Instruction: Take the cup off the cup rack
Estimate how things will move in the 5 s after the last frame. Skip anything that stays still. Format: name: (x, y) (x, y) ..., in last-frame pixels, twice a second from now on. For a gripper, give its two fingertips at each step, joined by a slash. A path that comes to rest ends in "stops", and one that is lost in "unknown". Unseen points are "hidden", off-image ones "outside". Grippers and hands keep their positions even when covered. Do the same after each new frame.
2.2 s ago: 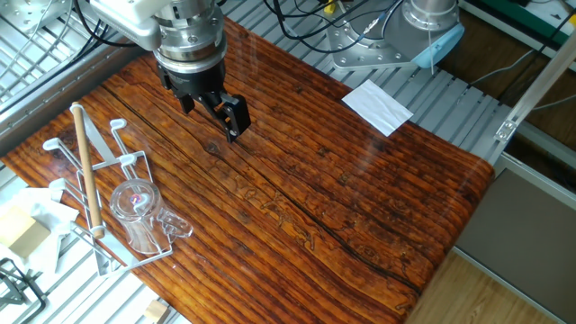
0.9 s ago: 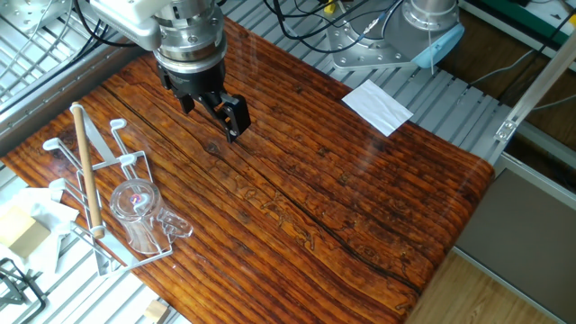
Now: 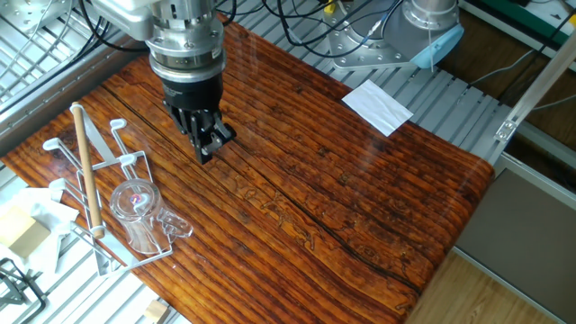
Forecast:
gripper: (205, 157)/(204, 156) (204, 161)/(203, 161) (199, 168)/(198, 167) (185, 179)/(182, 178) (183, 192)/(182, 192) (185, 195)/(184, 195) (192, 203)/(191, 203) (189, 200)/(177, 203) (188, 197)/(167, 204) (197, 199)/(173, 208) (194, 204)/(169, 215)

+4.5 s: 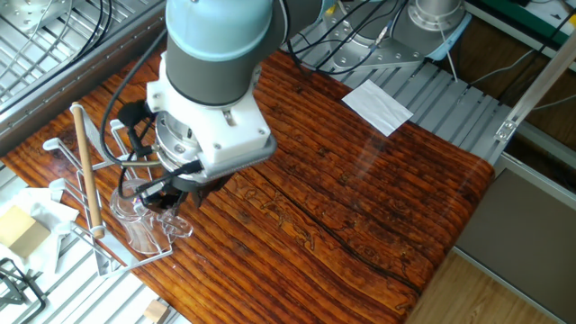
clear cup with handle: (147, 217) (147, 217) (147, 217) (147, 217) (147, 217) (147, 217) (148, 217) (149, 216) (150, 214) (143, 206) (138, 197)
gripper: (198, 199)/(173, 209) (192, 205)/(167, 216) (181, 211)/(155, 226) (189, 215)/(162, 230) (199, 218)/(174, 234) (193, 219)/(170, 236) (190, 220)/(168, 238) (186, 226)/(171, 238) (176, 233)/(176, 234) (169, 228)/(168, 229) (163, 217)/(162, 218)

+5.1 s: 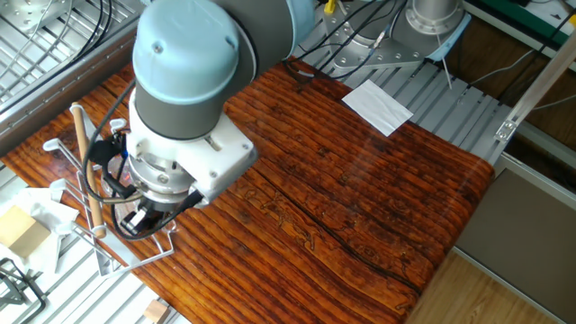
clear cup with handle: (137, 195) (132, 183) (128, 176) (124, 169) (129, 169) (133, 168) (134, 166) (134, 170) (137, 175) (142, 174) (145, 167)
gripper: (163, 217)/(162, 218) (160, 207)/(159, 208) (153, 196)/(152, 197) (148, 187)/(147, 188) (154, 190)/(153, 190) (159, 190)/(158, 190) (158, 186)/(158, 186) (158, 192)/(158, 193) (159, 200)/(158, 200) (169, 197)/(168, 198) (172, 195)/(171, 196)

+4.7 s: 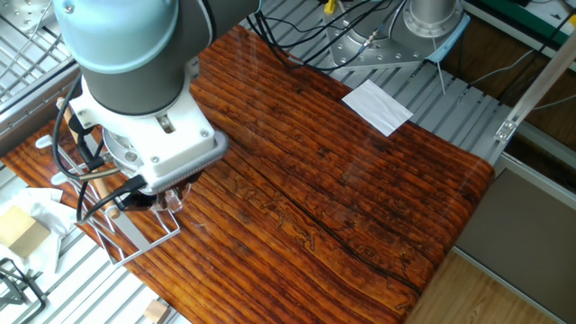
clear cup with handle: (145, 173) (145, 163) (146, 153) (148, 139) (166, 119) (234, 135) (273, 160) (286, 188) (298, 215) (302, 225) (299, 224)
gripper: (171, 196)/(170, 197) (172, 195)/(171, 196) (170, 188)/(169, 188) (158, 163)/(157, 163) (168, 138)/(168, 138) (229, 145)/(228, 146) (272, 182)/(271, 182) (290, 233)/(289, 233) (301, 253)/(300, 253) (284, 240)/(283, 240) (284, 240)/(284, 240)

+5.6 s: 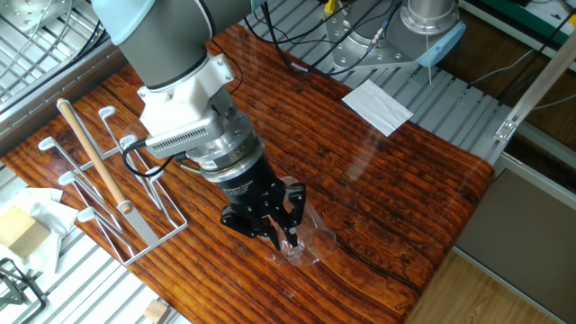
clear cup with handle: (300, 225) (298, 225) (292, 225) (291, 226) (291, 226) (291, 226) (290, 225) (291, 224) (286, 222) (270, 212) (249, 221)
gripper: (291, 241)/(290, 242) (291, 241)/(290, 242) (284, 241)/(283, 241) (282, 242)/(280, 242) (283, 241)/(274, 244) (291, 239)/(277, 244) (290, 237)/(276, 242) (292, 237)/(278, 242) (292, 238)/(277, 243) (292, 238)/(271, 245) (276, 234)/(256, 240)

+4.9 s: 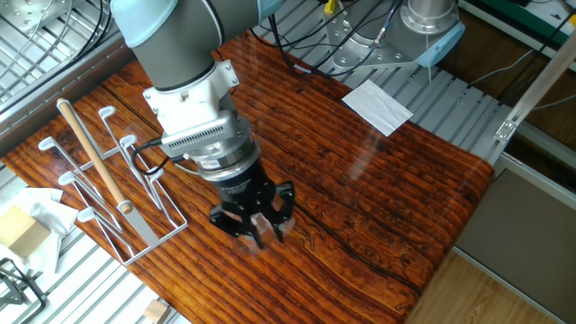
clear cup with handle: (258, 216) (221, 234) (221, 234) (221, 234) (221, 234) (221, 234) (221, 234) (221, 234) (221, 234) (223, 233) (226, 231)
gripper: (286, 237)/(266, 244) (234, 217)/(213, 222) (207, 205)/(185, 209) (211, 219)/(189, 222) (213, 250)/(190, 252) (227, 266)/(206, 267) (249, 277)/(232, 277) (257, 279)/(240, 279) (248, 268)/(235, 268) (246, 256)/(234, 256) (251, 252)/(238, 253)

